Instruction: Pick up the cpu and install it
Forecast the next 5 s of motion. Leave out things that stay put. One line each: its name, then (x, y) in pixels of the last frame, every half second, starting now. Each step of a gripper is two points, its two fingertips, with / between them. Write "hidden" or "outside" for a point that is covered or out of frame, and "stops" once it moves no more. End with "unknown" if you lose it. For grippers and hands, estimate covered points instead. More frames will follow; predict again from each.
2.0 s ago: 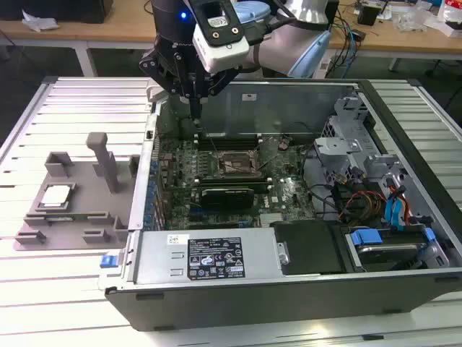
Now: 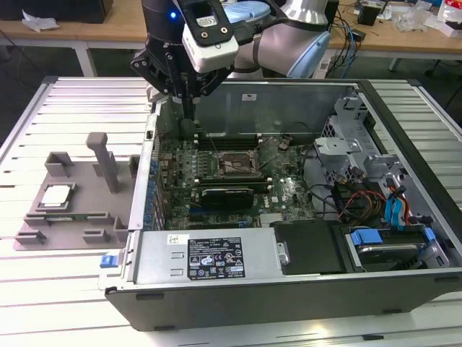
gripper: (191, 119)/(191, 119) (187, 119)/(187, 119) (184, 119)/(183, 119) (180, 119)/(180, 119) (177, 118)/(177, 118) (173, 118)/(173, 118) (167, 118)/(167, 118) (163, 118)/(162, 118) (155, 118)/(155, 118) (148, 118)/(148, 118) (144, 117)/(144, 117)

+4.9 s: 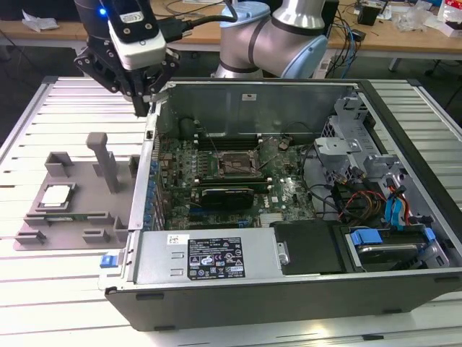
gripper: (145, 118)/(145, 118) (140, 117)/(140, 117) (133, 117)/(133, 117) (125, 117)/(124, 117) (116, 116)/(116, 116) (111, 116)/(111, 116) (107, 115)/(107, 115) (103, 114)/(103, 114) (101, 113)/(100, 113) (97, 112)/(97, 112) (94, 111)/(93, 111)

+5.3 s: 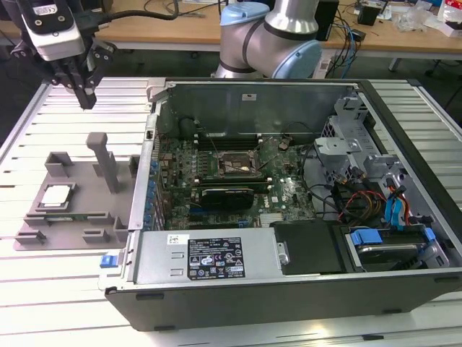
gripper: (92, 110)/(91, 110) (87, 110)/(87, 110) (80, 111)/(79, 111) (73, 111)/(73, 111) (69, 111)/(69, 111) (64, 111)/(64, 111) (62, 113)/(61, 113) (58, 116)/(58, 116) (56, 117)/(56, 117) (55, 121)/(54, 121) (57, 128)/(57, 128)

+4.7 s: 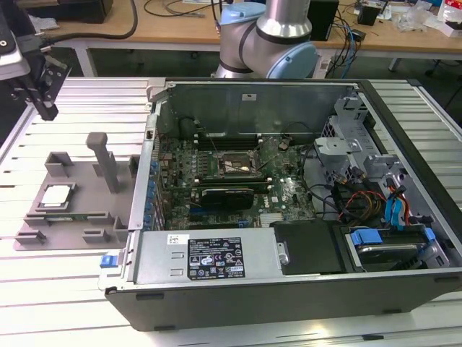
gripper: (55, 123)/(55, 123) (58, 130)/(57, 130) (58, 138)/(57, 138) (58, 141)/(57, 141) (58, 141)/(58, 141) (58, 141)/(58, 141) (56, 142)/(56, 142) (55, 144)/(55, 144) (55, 145)/(55, 145) (55, 147)/(55, 147) (55, 151)/(54, 151)

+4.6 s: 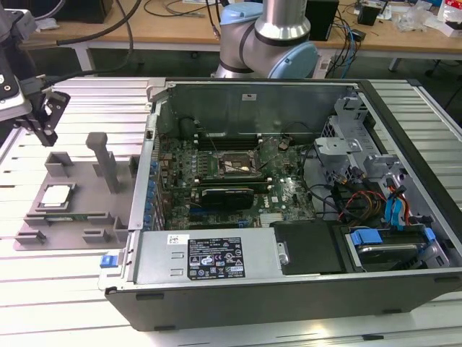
gripper: (55, 148)/(55, 148) (54, 151)/(54, 151) (52, 153)/(52, 153) (50, 155)/(49, 155) (48, 156)/(47, 156) (47, 158)/(46, 158) (46, 160)/(46, 160) (46, 163)/(46, 163) (46, 167)/(46, 167) (46, 173)/(45, 173) (46, 181)/(46, 181)

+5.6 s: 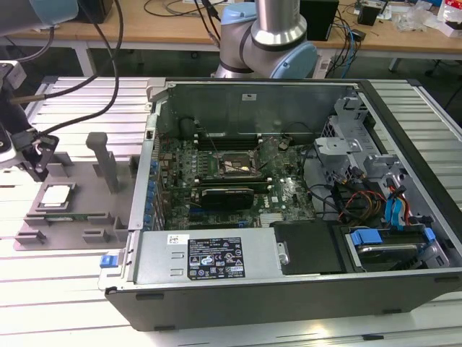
gripper: (47, 182)/(47, 182) (49, 184)/(48, 184) (49, 184)/(48, 184) (50, 187)/(50, 187) (51, 187)/(50, 187) (62, 186)/(38, 187) (65, 186)/(34, 187) (66, 187)/(35, 188) (67, 189)/(37, 190) (70, 193)/(40, 193) (71, 196)/(42, 196)

